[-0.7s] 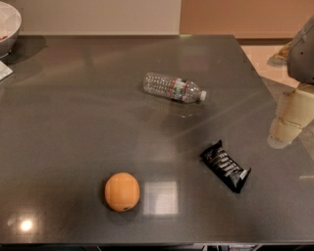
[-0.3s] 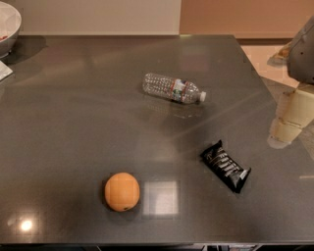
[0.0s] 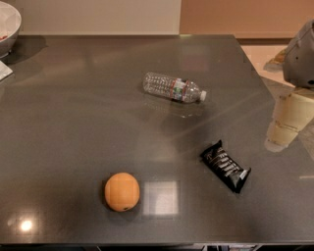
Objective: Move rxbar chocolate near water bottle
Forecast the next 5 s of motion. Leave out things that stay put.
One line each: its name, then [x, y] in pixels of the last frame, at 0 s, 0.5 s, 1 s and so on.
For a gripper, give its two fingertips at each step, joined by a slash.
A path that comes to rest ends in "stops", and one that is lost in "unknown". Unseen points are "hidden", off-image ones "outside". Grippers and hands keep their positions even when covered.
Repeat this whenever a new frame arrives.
black chocolate rxbar: [226, 167] [226, 167] [226, 167] [226, 167] [226, 167] [226, 167] [226, 167] [224, 167] [223, 166] [220, 158] [212, 140]
robot gripper: [273, 149]/[265, 68] [263, 167]/[256, 87] [255, 183]/[245, 102] [253, 189]/[235, 111] [250, 195]/[227, 120] [247, 202]/[219, 128] [237, 199]/[214, 140] [230, 189]/[214, 145] [226, 179]/[214, 147] [222, 165]/[213, 144] [214, 143]/[209, 136]

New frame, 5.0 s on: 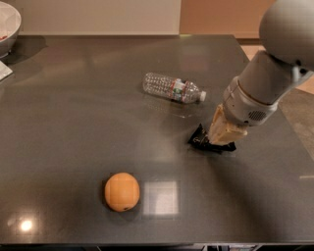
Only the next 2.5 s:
black chocolate rxbar: [212, 140] [205, 129] [199, 120] [196, 114] stops
robot gripper: [214, 143]/[209, 136] [207, 131]/[203, 125] [201, 122]/[198, 116] [198, 119]/[194, 108] [199, 127]/[193, 100] [201, 135]/[191, 92]

